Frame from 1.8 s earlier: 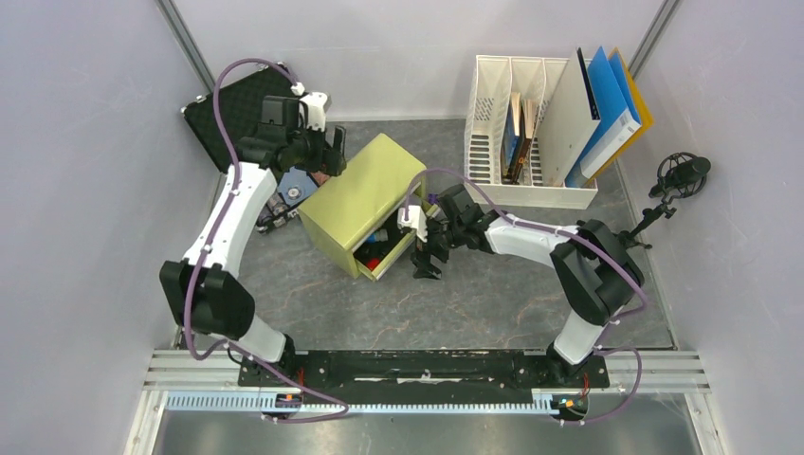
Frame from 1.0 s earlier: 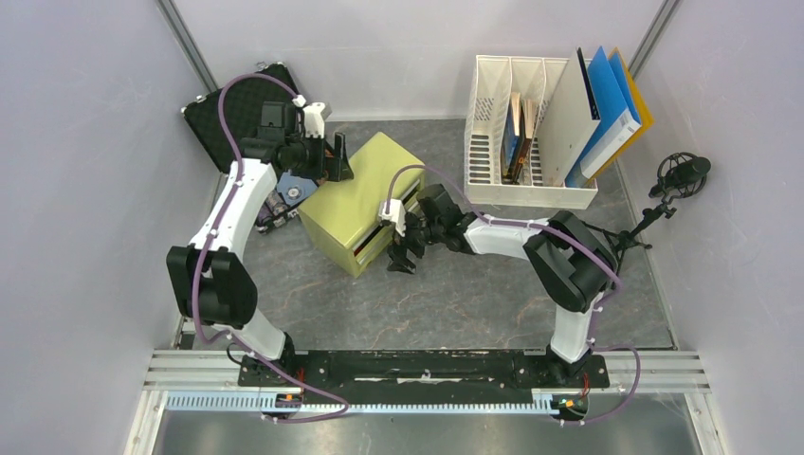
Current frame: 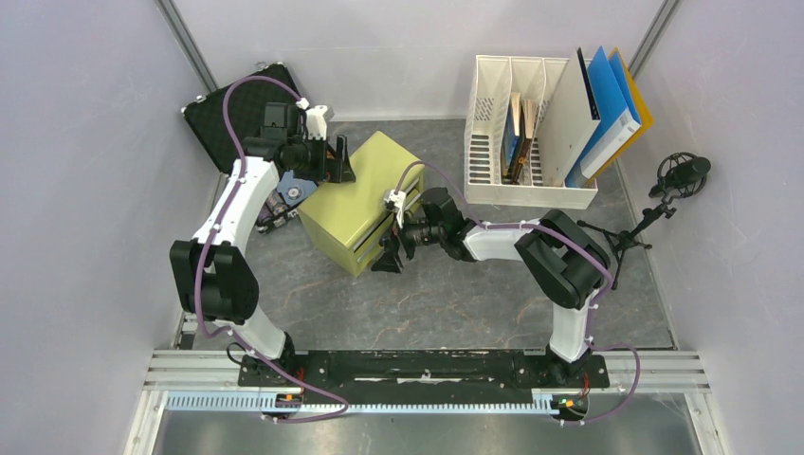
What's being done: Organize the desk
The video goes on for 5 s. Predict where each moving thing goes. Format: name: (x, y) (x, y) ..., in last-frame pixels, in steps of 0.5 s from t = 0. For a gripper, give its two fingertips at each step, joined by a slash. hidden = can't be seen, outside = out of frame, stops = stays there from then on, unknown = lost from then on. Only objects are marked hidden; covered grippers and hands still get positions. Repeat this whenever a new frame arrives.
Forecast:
yellow-green drawer cabinet: (362, 202) (362, 202) (362, 202) (362, 202) (352, 201) (340, 208) stops
yellow-green drawer: (369, 221) (369, 221) (369, 221) (369, 221) (361, 219) (349, 224) stops
robot's left gripper: (325, 176)/(354, 178) (311, 170)/(343, 176) (294, 169)/(329, 180) (309, 176)/(341, 183) (320, 182)/(349, 190) (306, 196)/(336, 206) stops
robot's right gripper: (372, 267)/(379, 244) (393, 248)/(402, 218) (420, 216)/(433, 187) (409, 203)/(422, 177) (398, 196)/(406, 174) (384, 204)/(388, 180) (396, 213)/(403, 187) (432, 243)/(434, 221) (443, 259)/(443, 242) (425, 227)/(429, 214) (420, 186)/(428, 175)

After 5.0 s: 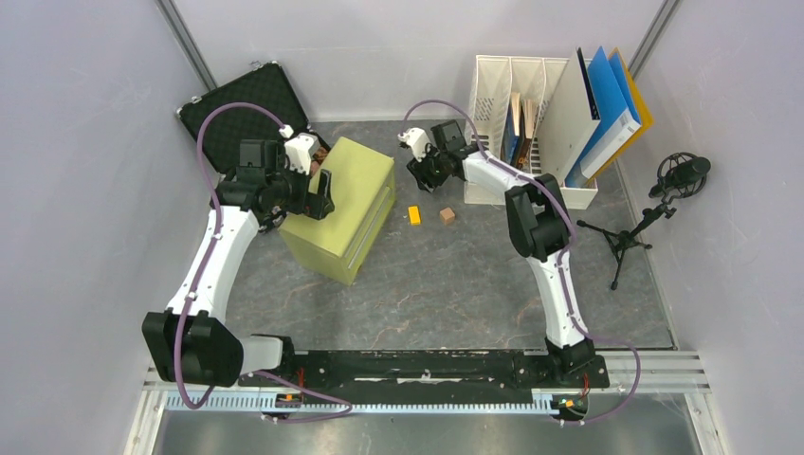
small yellow block: (413, 215) (413, 215) hidden hidden hidden hidden (425, 190) stops
robot's left gripper: (303, 197)/(334, 207) (303, 197)/(334, 207) (303, 197)/(334, 207) (303, 197)/(334, 207) (303, 197)/(334, 207) (303, 197)/(334, 207) (303, 197)/(334, 207) (303, 197)/(334, 207) (299, 197)/(331, 205) (298, 190)/(330, 192) (304, 192)/(333, 191)
robot's right gripper: (419, 187)/(428, 176) (418, 204)/(423, 191) (402, 237)/(406, 226) (407, 223)/(413, 212) (424, 206)/(432, 194) (411, 196)/(417, 182) (405, 195)/(410, 178) (417, 198)/(422, 181) (427, 204)/(433, 186) (392, 189)/(398, 167) (385, 197)/(388, 180)

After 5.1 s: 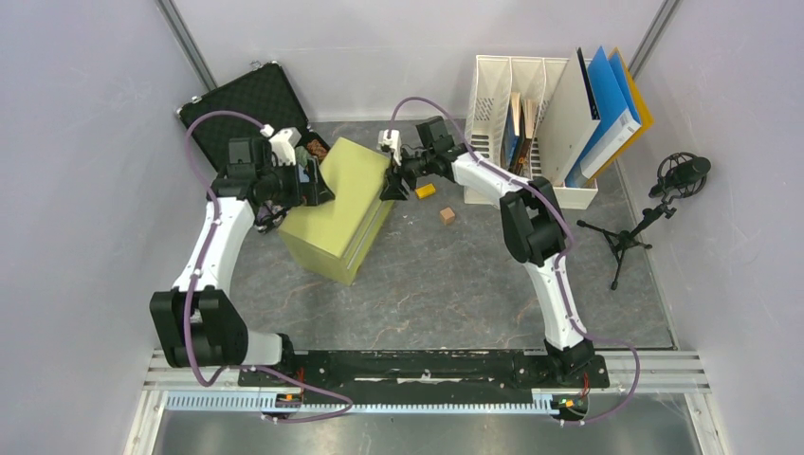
yellow-green drawer cabinet: (337, 211) (325, 225) stops
yellow-green drawer: (347, 227) (336, 240) stops
brown wooden cube: (447, 215) (447, 215) (447, 215) (447, 215) hidden hidden hidden (450, 189) stops
robot's left gripper: (305, 196)/(333, 196) (293, 216)/(323, 219) (282, 219)/(315, 222) (285, 216)/(317, 219) (290, 214)/(321, 218) (281, 206)/(315, 212) (265, 188)/(302, 193) (263, 173)/(301, 176) (264, 156)/(301, 156) (268, 164)/(304, 163) (257, 162)/(296, 163)
robot's right gripper: (379, 199)/(381, 182) (364, 211)/(364, 193) (352, 208)/(354, 191) (396, 209)/(400, 189) (425, 239)/(425, 218) (438, 240)/(439, 220) (439, 214)/(445, 193) (444, 187)/(460, 157) (508, 182)/(540, 162) (531, 205)/(567, 191) (547, 194)/(587, 182)

